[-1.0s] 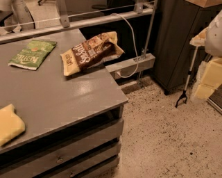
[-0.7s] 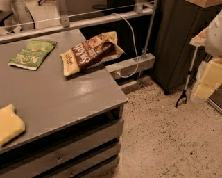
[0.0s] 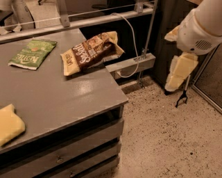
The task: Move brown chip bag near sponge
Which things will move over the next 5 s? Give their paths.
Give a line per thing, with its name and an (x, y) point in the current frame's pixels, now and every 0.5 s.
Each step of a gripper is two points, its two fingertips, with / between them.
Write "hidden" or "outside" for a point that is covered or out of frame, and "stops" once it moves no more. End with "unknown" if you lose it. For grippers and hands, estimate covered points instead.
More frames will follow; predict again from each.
brown chip bag: (91, 53) (91, 53) (91, 53) (91, 53) (91, 53) (90, 52) (89, 51) (86, 51) (81, 51) (72, 59) (63, 66)
robot gripper: (169, 89)/(165, 38) (147, 77)/(143, 32) (133, 67)/(130, 26) (121, 62)/(120, 23) (111, 61)/(113, 25) (105, 56)/(109, 33) (103, 50)/(106, 38) (99, 48)/(101, 39) (92, 46)/(94, 39) (84, 51)/(85, 45) (76, 57)/(77, 51)

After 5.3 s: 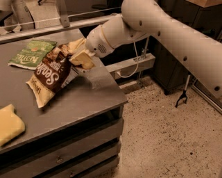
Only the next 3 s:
brown chip bag: (57, 71) (49, 79) (42, 84) (39, 86) stops
robot gripper: (70, 60)/(72, 55) (63, 66)/(65, 60) (58, 70)/(60, 64) (56, 75)/(57, 64) (58, 82)/(58, 62) (70, 84)/(67, 54) (82, 87)/(76, 46)

